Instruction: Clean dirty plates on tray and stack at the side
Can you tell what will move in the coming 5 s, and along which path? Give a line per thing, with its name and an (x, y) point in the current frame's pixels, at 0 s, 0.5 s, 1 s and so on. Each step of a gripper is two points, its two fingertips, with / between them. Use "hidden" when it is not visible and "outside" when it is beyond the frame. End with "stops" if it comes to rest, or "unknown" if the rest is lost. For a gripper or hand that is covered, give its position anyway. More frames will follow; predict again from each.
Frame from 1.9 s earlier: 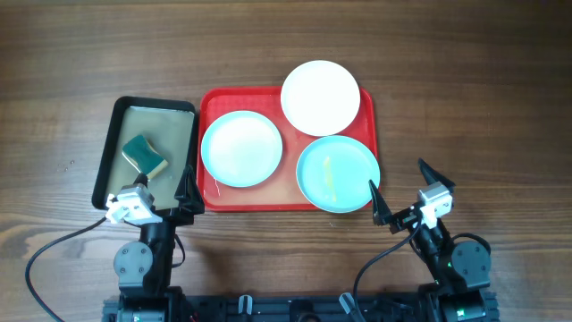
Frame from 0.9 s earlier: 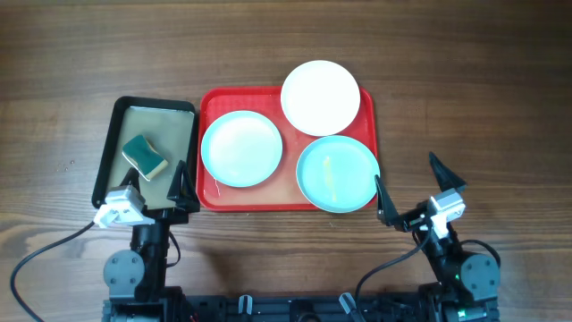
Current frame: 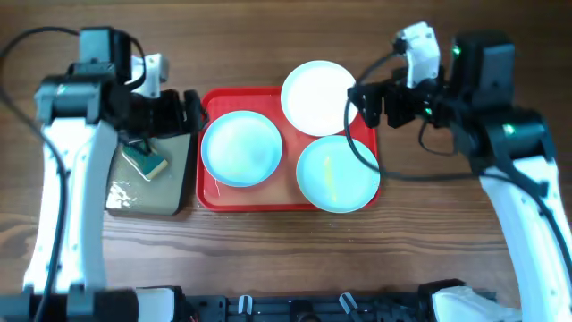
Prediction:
green and yellow sponge: (145, 157) (145, 157) (145, 157) (145, 157) (146, 159) (146, 160) (150, 156) (205, 144) (248, 159) (258, 163) (262, 163)
white plate: (320, 98) (320, 98) (320, 98) (320, 98) (320, 98) (320, 98) (320, 98) (320, 98) (320, 98) (326, 98) (334, 99)
robot's left gripper: (156, 128)/(203, 119) (144, 137)/(184, 120) (112, 134)/(152, 111) (123, 140)/(156, 120) (145, 156)/(160, 146) (141, 160)/(153, 151) (150, 155)/(150, 155) (210, 128)/(211, 128) (256, 160)/(256, 160) (211, 155)/(211, 155) (265, 148)/(265, 148)
robot's right gripper: (351, 93)/(393, 75) (279, 126)/(300, 123) (280, 139)/(292, 139) (278, 142)/(281, 142) (274, 145)/(274, 145) (273, 144)/(273, 144) (273, 144)/(273, 144) (274, 145)/(274, 145) (280, 146)/(280, 146) (276, 147)/(276, 147) (282, 143)/(283, 143)

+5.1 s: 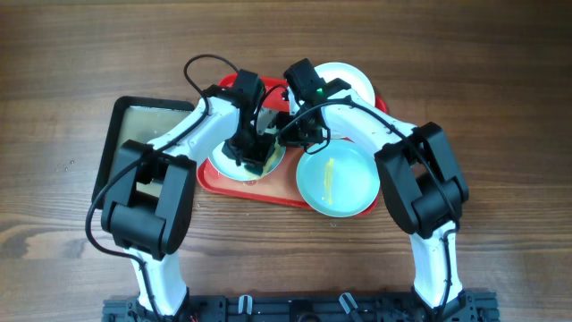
green and yellow sponge: (263, 163) (218, 153) (263, 161) (221, 144) (224, 153) (234, 150) (237, 146) (181, 126) (164, 123) (166, 127) (166, 129)
light blue plate: (246, 144) (240, 143) (241, 148) (241, 143) (241, 148) (240, 145) (242, 149) (245, 153) (252, 135) (262, 106) (263, 109)
robot's left gripper: (264, 164)/(264, 164) (214, 141)/(215, 141) (266, 161)/(266, 161) (226, 132)/(226, 132) (251, 152)/(251, 152) (244, 123)/(244, 123) (223, 136)/(223, 136) (162, 101)/(162, 101) (165, 115)/(165, 115) stops
robot's right gripper: (282, 144)/(282, 144) (277, 145)/(278, 145) (278, 146)/(279, 146) (278, 146)/(278, 146) (277, 146)/(277, 146) (280, 143)/(281, 143) (276, 146)/(276, 146) (269, 158)/(269, 158) (311, 111)/(312, 111) (289, 97)/(290, 97) (276, 112)/(276, 112)

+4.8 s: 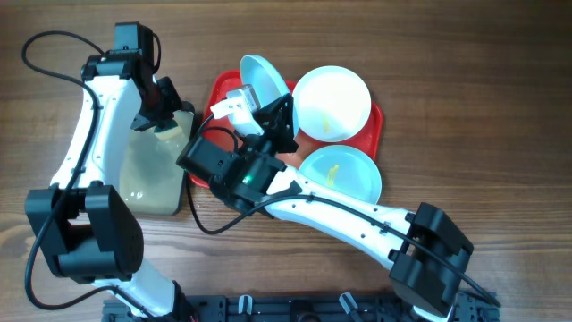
light blue plate: (266, 96) (257, 129) (251, 149) (251, 149) (254, 150) (262, 151) (269, 153) (270, 138) (270, 120) (282, 106) (300, 100)
light teal plate: (340, 184) (339, 184) (339, 184) (339, 184) (342, 180) (351, 168) (360, 156) (364, 153) stops
white plate: (332, 104) (332, 104) (332, 104) (331, 104) (330, 101) (330, 94) (329, 86) stops
red tray: (286, 144) (286, 144) (286, 144) (286, 144) (288, 143) (294, 139) (299, 136) stops
robot's right gripper: (288, 96)/(289, 96) (290, 110)/(291, 110) (360, 112)/(378, 115) (377, 138)/(386, 140) (377, 128)/(378, 128) (378, 93)/(392, 91) (308, 139)/(318, 137) (308, 146)/(313, 146) (295, 142)/(296, 142) (353, 81)/(353, 81) (327, 81)/(328, 81)

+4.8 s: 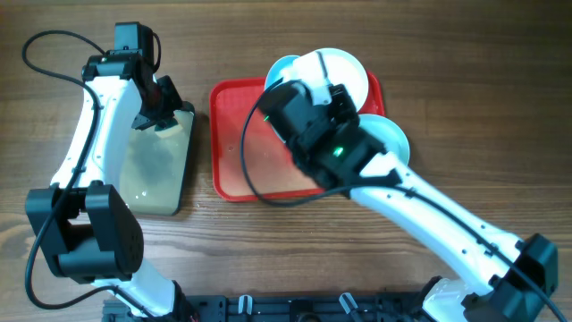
green and yellow sponge: (167, 127) (167, 127) (167, 127) (167, 127) (167, 126) (168, 125) (170, 124) (175, 124) (196, 126) (235, 137) (247, 162)
light blue plate: (293, 98) (310, 102) (326, 106) (444, 99) (428, 105) (422, 90) stops
light teal plate: (367, 152) (367, 152) (367, 152) (367, 152) (367, 152) (359, 154) (320, 163) (295, 160) (261, 153) stops
robot's left gripper: (166, 114)/(166, 114) (166, 114)/(166, 114) (166, 114)/(166, 114) (166, 113)/(166, 113) (166, 112)/(166, 112) (166, 112)/(166, 112) (169, 112)/(169, 112) (175, 112)/(176, 112) (186, 113)/(186, 113) (244, 132)/(244, 132) (271, 161)/(272, 161)
robot's right gripper: (331, 87)/(331, 87) (318, 72)/(318, 72) (368, 84)/(368, 84) (484, 119)/(484, 119) (428, 119)/(440, 128) (407, 134)/(410, 135) (357, 151)/(360, 151) (339, 156)/(339, 156) (294, 142)/(308, 142) (297, 152)/(297, 152) (298, 151)/(299, 151)

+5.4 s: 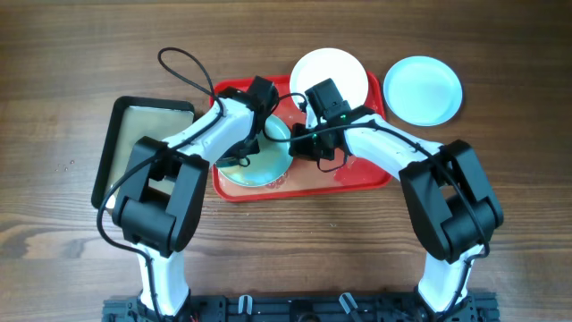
green and yellow sponge: (229, 162) (281, 157) (263, 144) (245, 132) (228, 121) (214, 119) stops
light teal plate: (254, 150) (262, 147) (261, 145) (259, 144) (260, 143) (265, 140) (306, 115) (313, 88) (328, 114) (423, 80) (424, 89)
robot's left gripper: (224, 154)/(224, 154) (291, 150)/(292, 150) (236, 145)/(236, 145) (288, 152)/(288, 152) (221, 105)/(221, 105) (210, 105)/(211, 105) stops
robot's right gripper: (292, 152)/(292, 152) (298, 149)/(298, 149) (292, 151)/(292, 151) (297, 148)/(297, 148) (290, 148)/(301, 151) (307, 139)/(307, 139) (348, 108)/(348, 108) (338, 91)/(339, 91) (374, 97)/(374, 97) (455, 93)/(457, 94) (367, 72)/(381, 77)

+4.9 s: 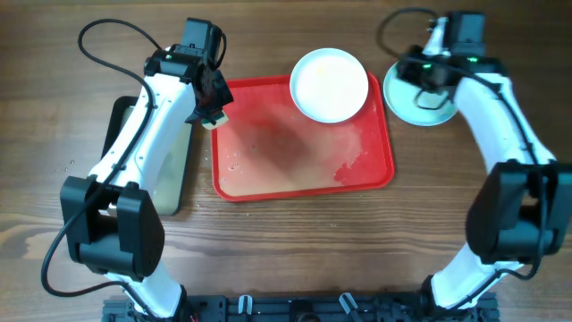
green and yellow sponge: (214, 119) (214, 119) (214, 119) (214, 119) (214, 120) (241, 122) (268, 147) (241, 140) (247, 139) (245, 143) (237, 150)
white plate: (329, 85) (315, 110) (284, 145) (275, 154) (263, 129) (263, 133) (262, 137) (261, 133) (262, 138) stops
robot's left gripper: (210, 105)/(211, 105) (210, 106)/(211, 105) (210, 106)/(211, 106) (210, 105)/(211, 105) (210, 108)/(210, 108) (245, 113)/(245, 113) (278, 143)/(278, 143) (263, 130)/(263, 130) (256, 117)/(256, 117) (296, 143)/(296, 143) (236, 132)/(236, 132)
robot's right gripper: (398, 66)/(411, 73) (352, 112)/(359, 115) (313, 130)/(335, 127) (273, 126)/(286, 113) (291, 126)/(291, 126) (299, 132)/(299, 132) stops

